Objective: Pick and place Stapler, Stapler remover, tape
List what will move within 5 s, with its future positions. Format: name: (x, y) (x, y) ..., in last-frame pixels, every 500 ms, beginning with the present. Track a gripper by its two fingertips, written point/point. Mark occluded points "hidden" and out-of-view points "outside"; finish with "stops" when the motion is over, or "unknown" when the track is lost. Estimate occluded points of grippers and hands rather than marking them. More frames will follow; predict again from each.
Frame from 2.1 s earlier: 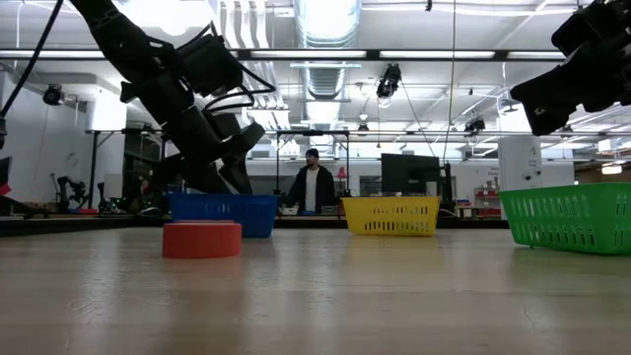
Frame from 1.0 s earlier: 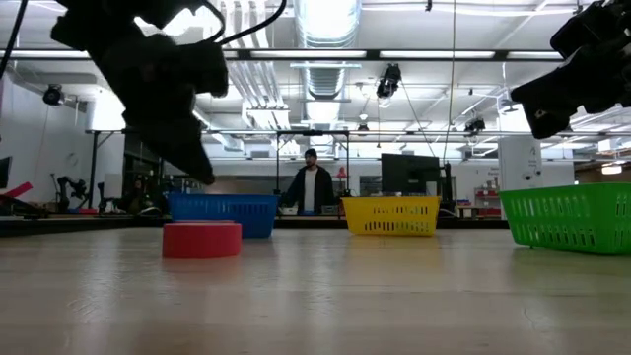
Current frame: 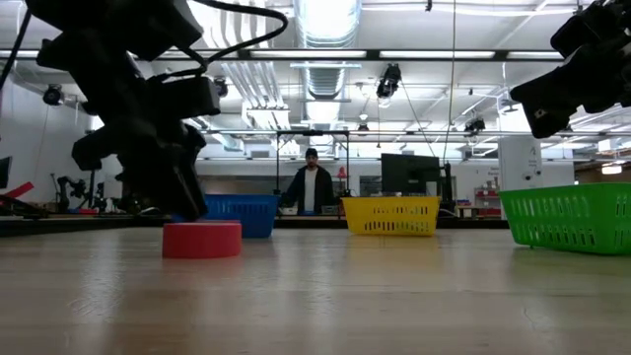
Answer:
red tape roll: (210, 233) (212, 232) (230, 218) (226, 142) (209, 159) (207, 188) (208, 199) (207, 206) (205, 208) (211, 215) (213, 225)
robot's left gripper: (214, 210)/(206, 215) (225, 231)/(219, 238) (237, 211)/(236, 211) (235, 135)/(236, 135) (216, 152)/(218, 152) (217, 184)/(219, 185) (217, 197)/(219, 198) (218, 201)/(220, 201) (222, 209)/(224, 208) (225, 204)/(229, 204) (247, 164)/(255, 161)

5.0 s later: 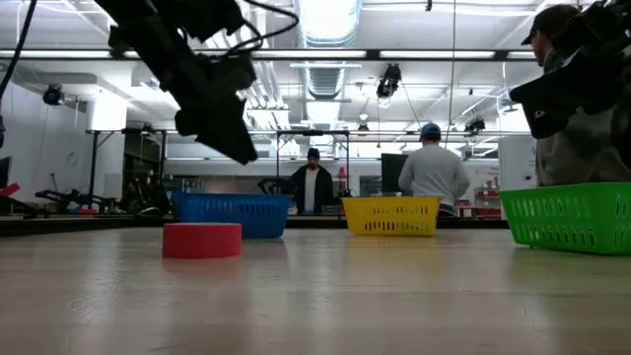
red tape roll: (202, 241) (202, 241) (202, 241) (202, 241) (202, 241) (201, 240) (201, 234) (231, 202) (252, 160) (253, 143) (250, 139)
robot's left gripper: (247, 164)/(255, 161) (243, 142)/(244, 131) (227, 133)/(221, 122) (229, 164)/(224, 157) (214, 197)/(202, 193) (217, 225)/(206, 227) (215, 227)/(212, 227) (249, 187)/(248, 187) (266, 140)/(267, 139) (267, 106)/(268, 105) (257, 131)/(260, 130)

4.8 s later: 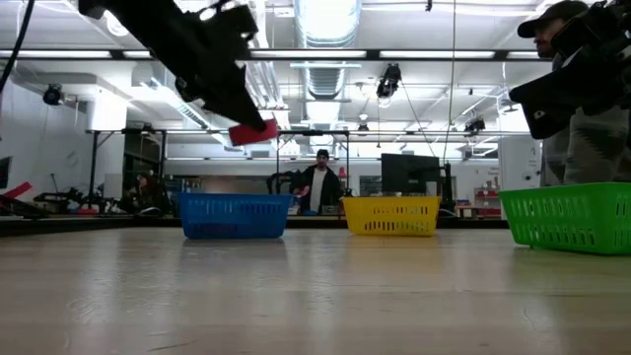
red tape roll: (253, 132) (243, 152) (224, 185) (208, 198) (211, 202) (215, 206) stops
robot's left gripper: (264, 118)/(266, 118) (255, 141)/(258, 141) (238, 178)/(241, 178) (222, 194)/(226, 194) (225, 194)/(228, 193) (227, 187)/(238, 184) (232, 128)/(241, 116) (218, 106)/(218, 105) (185, 102)/(185, 102) (155, 85)/(153, 83) (122, 65)/(119, 63)
robot's right gripper: (511, 98)/(511, 98) (511, 99)/(511, 99) (511, 99)/(511, 99) (512, 102)/(511, 102) (511, 100)/(511, 100) (511, 100)/(511, 100) (510, 97)/(510, 97) (510, 94)/(510, 94) (508, 84)/(508, 84) (508, 83)/(508, 83) (518, 65)/(518, 65)

